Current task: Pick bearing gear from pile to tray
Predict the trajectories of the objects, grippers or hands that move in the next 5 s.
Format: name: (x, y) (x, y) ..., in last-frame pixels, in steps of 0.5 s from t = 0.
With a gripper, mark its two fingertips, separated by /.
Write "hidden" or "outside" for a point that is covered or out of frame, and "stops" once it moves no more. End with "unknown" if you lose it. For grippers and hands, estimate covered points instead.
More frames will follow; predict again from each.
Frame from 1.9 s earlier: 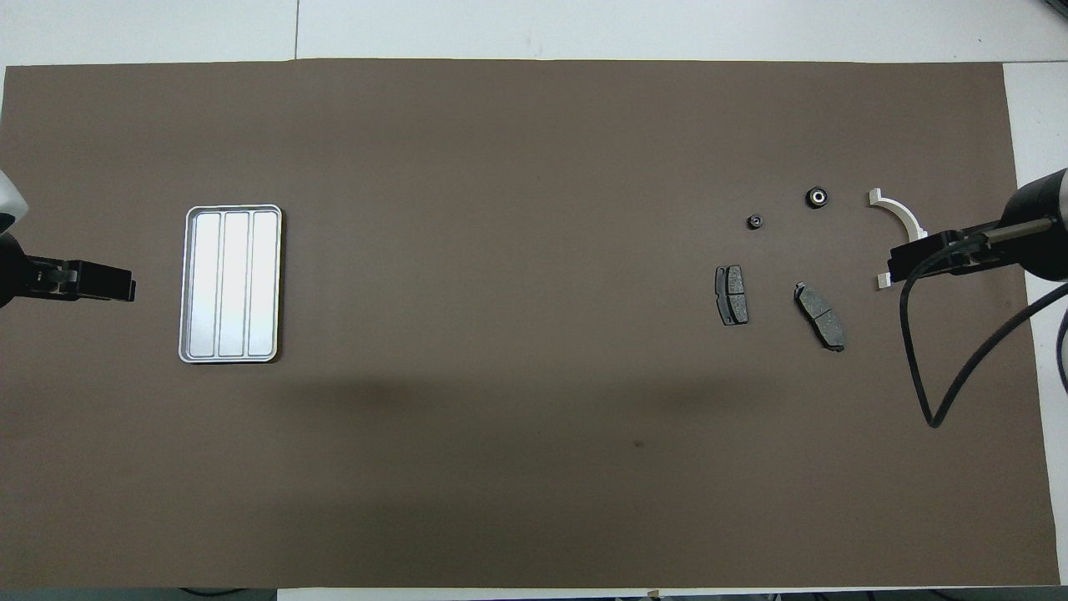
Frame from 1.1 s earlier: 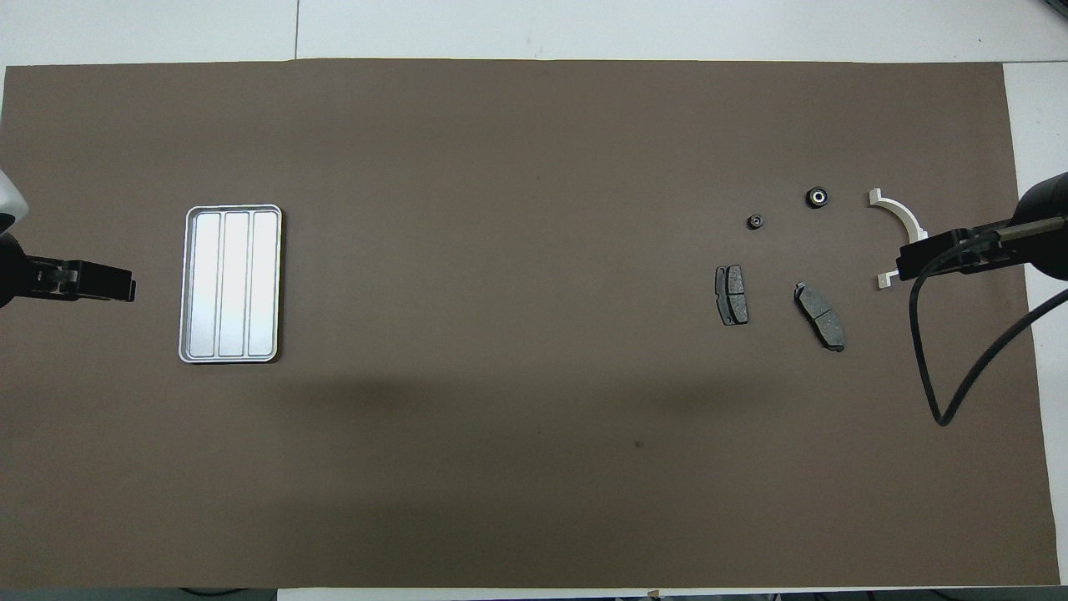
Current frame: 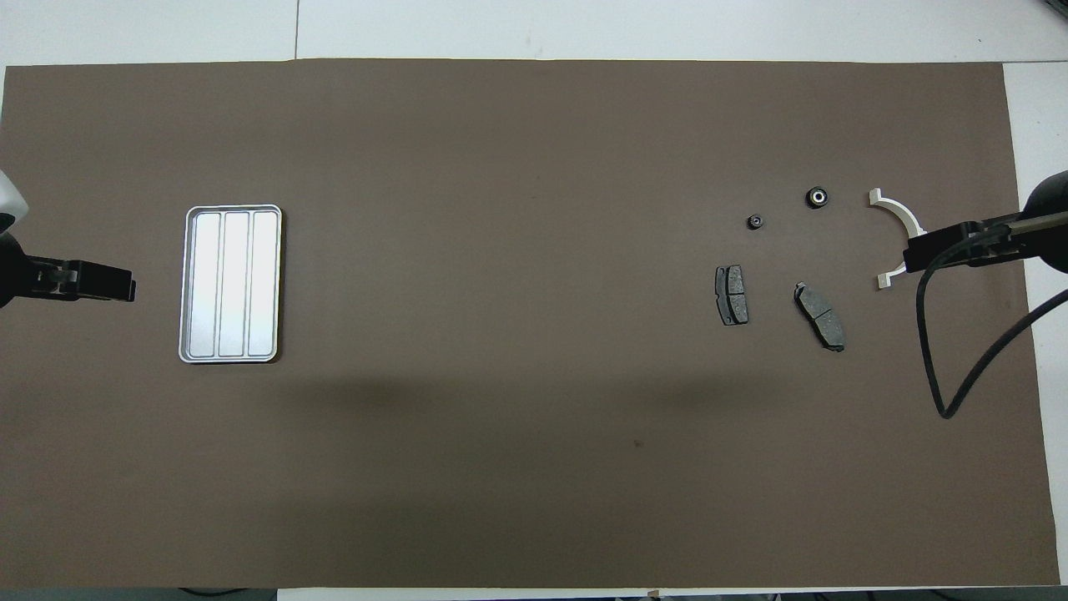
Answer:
robot's right gripper: (1006, 249)/(912, 261) (1023, 250)/(929, 259) (1026, 250)/(931, 259) (1019, 250)/(924, 260) (1034, 240)/(937, 250) (1030, 207)/(933, 218) (1016, 168)/(919, 180) (991, 170)/(895, 185) (973, 189)/(879, 204) (997, 202)/(904, 217) (1049, 220)/(955, 235)

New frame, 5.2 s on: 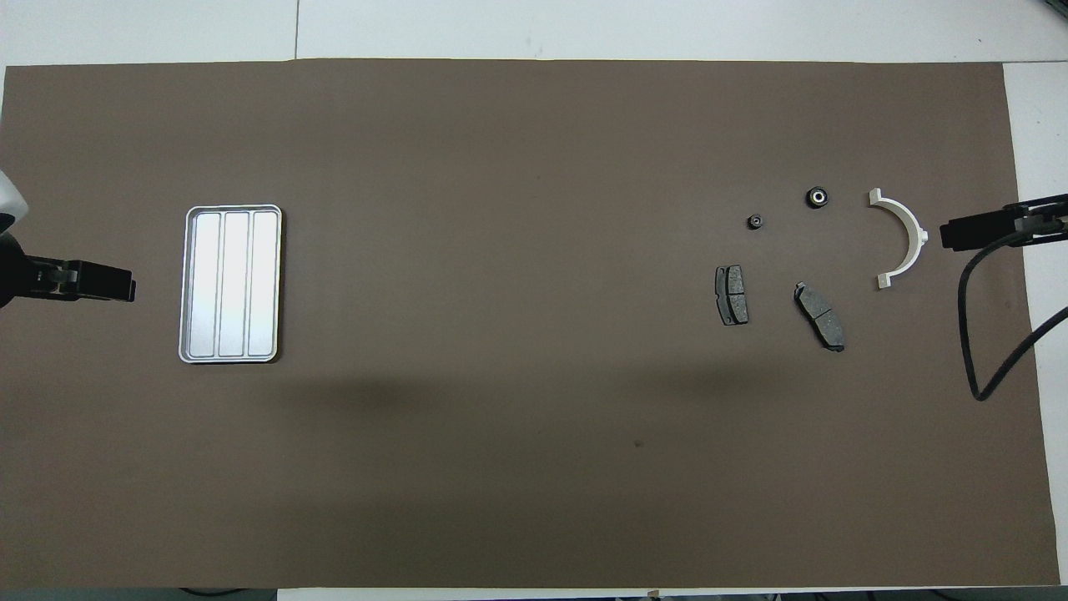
robot's right gripper: (1042, 220)/(949, 236) (1022, 190)/(926, 208) (1005, 172)/(911, 191) (1012, 172)/(917, 187) (1001, 187)/(908, 200) (956, 232)/(870, 246) (957, 248)/(874, 260) (930, 252)/(853, 262) (904, 235)/(835, 240) (877, 226)/(813, 228) (858, 223)/(801, 219)

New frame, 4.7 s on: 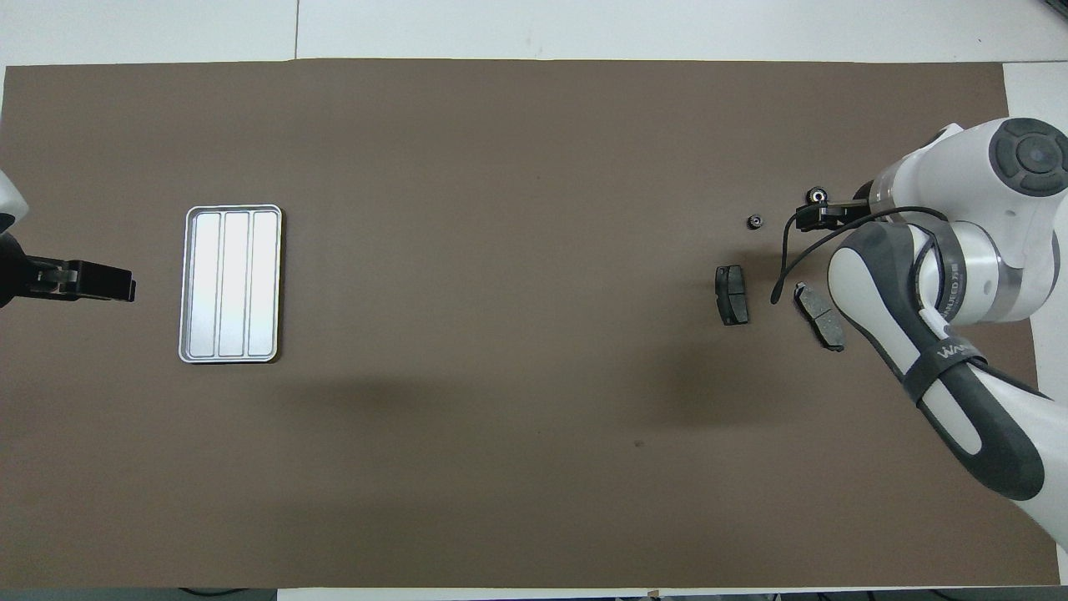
robot's right gripper: (867, 225)/(805, 224) (853, 221)/(797, 216) (849, 212)/(792, 206) (852, 210)/(796, 198) (846, 211)/(798, 200) (832, 206)/(806, 200) (829, 205)/(808, 200) (835, 205)/(814, 200) (842, 206)/(818, 202) (802, 227)/(774, 223) (650, 291)/(624, 281)

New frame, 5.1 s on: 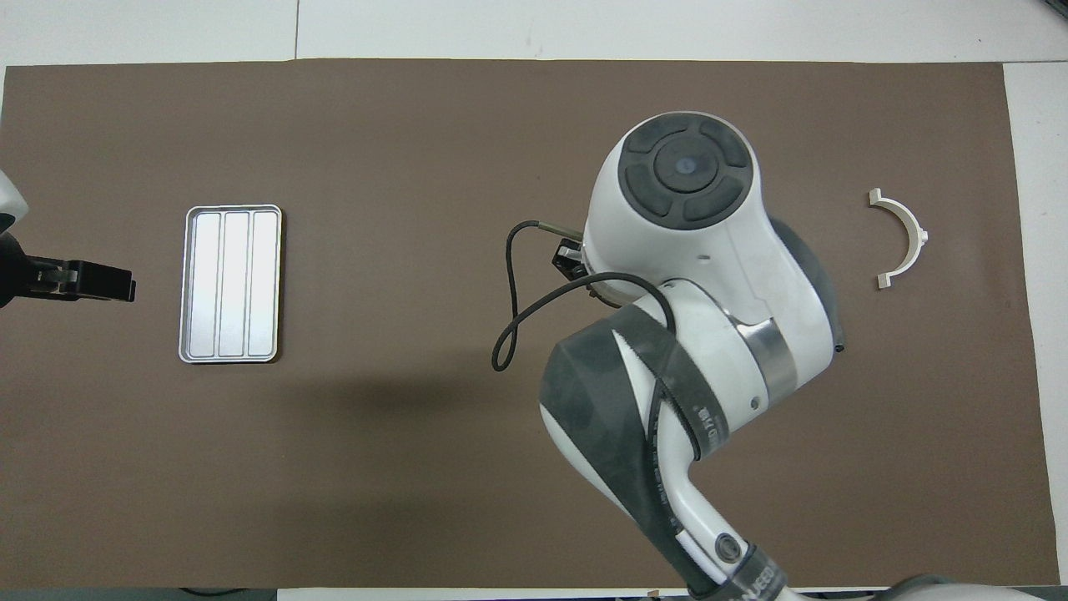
robot's left gripper: (124, 289)/(33, 285) (122, 284)/(34, 284) (95, 289)/(83, 290) (105, 268)/(54, 272) (88, 268)/(76, 270) (86, 261)/(74, 262) (104, 254)/(37, 261) (72, 256)/outside (133, 299)/(46, 314) (304, 282)/(227, 300) (433, 273)/(365, 291)
robot's right gripper: (628, 299)/(602, 288) (554, 320)/(531, 310) (536, 310)/(515, 301) (526, 313)/(506, 306) (525, 311)/(506, 305) (526, 311)/(506, 305) (539, 313)/(499, 298) (594, 252)/(538, 225) (730, 198)/(665, 186) (795, 193)/(731, 185) (788, 204)/(735, 194)

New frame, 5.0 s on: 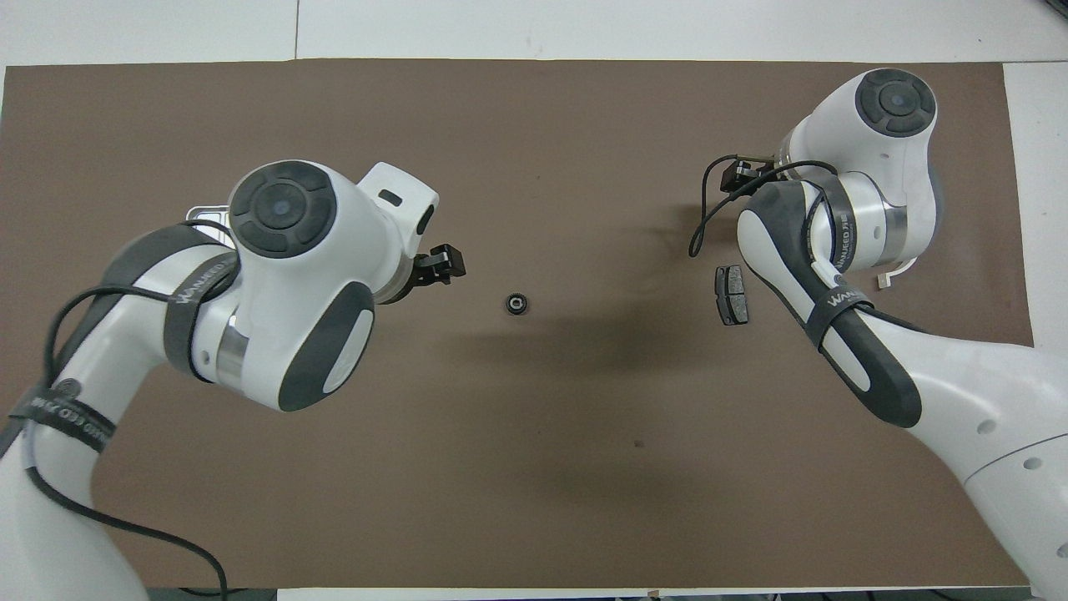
robot's left gripper: (439, 274)/(372, 291) (518, 269)/(459, 287) (540, 293)/(483, 307) (549, 299)/(491, 309) (546, 304)/(489, 312) (542, 304)/(486, 310) (544, 310)/(488, 314) (543, 304)/(490, 307) (534, 302)/(491, 304) (522, 298)/(501, 299) (453, 228)/(429, 232)
robot's right gripper: (787, 205)/(734, 195) (772, 214)/(726, 204) (772, 218)/(731, 211) (767, 219)/(736, 214) (758, 217)/(744, 215) (764, 216)/(749, 214) (783, 208)/(768, 207) (794, 207)/(778, 206) (804, 209)/(787, 208) (808, 210)/(791, 209) (813, 210)/(796, 209)

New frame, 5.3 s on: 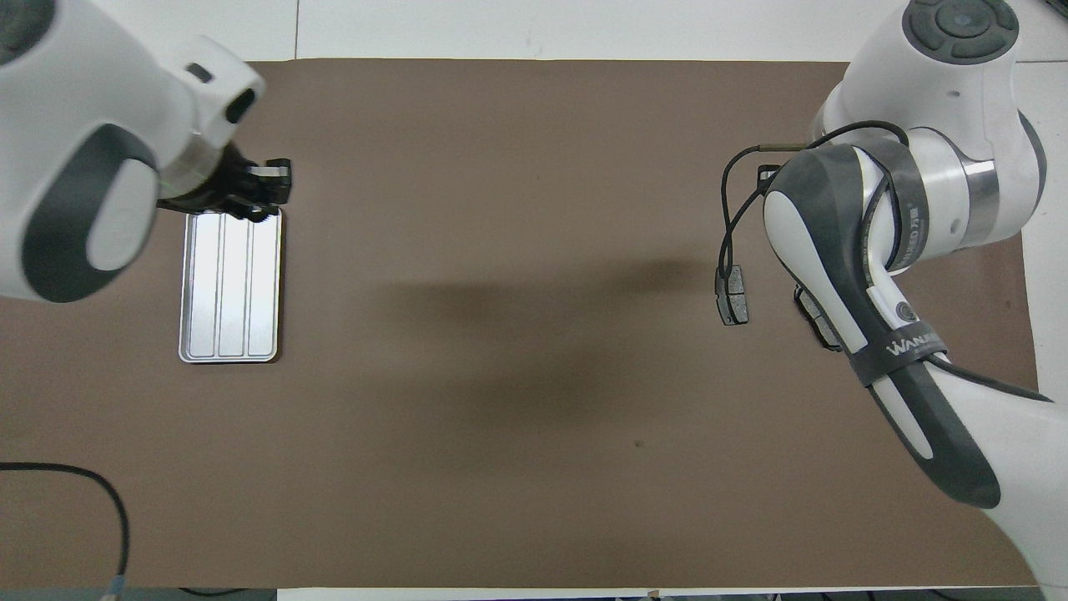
larger black bearing gear: (260, 212) (215, 236) (154, 269) (189, 294) (209, 307) (219, 312) (232, 318) stops
robot's left gripper: (276, 205)/(247, 209) (45, 222)/(14, 224) (156, 261)/(130, 261) (205, 289)/(181, 289) (217, 302)/(194, 302) (234, 307)/(212, 307) (239, 313)/(217, 313) (241, 316)/(219, 316) (241, 316)/(220, 316) (252, 315)/(205, 315) (267, 303)/(207, 305)
robot's right gripper: (803, 211)/(786, 209) (708, 236)/(690, 231) (606, 278)/(589, 270) (535, 286)/(520, 277) (507, 294)/(494, 286) (512, 301)/(499, 295) (519, 299)/(506, 293) (521, 300)/(509, 293) (532, 304)/(501, 288) (549, 293)/(499, 266) (598, 255)/(541, 229)

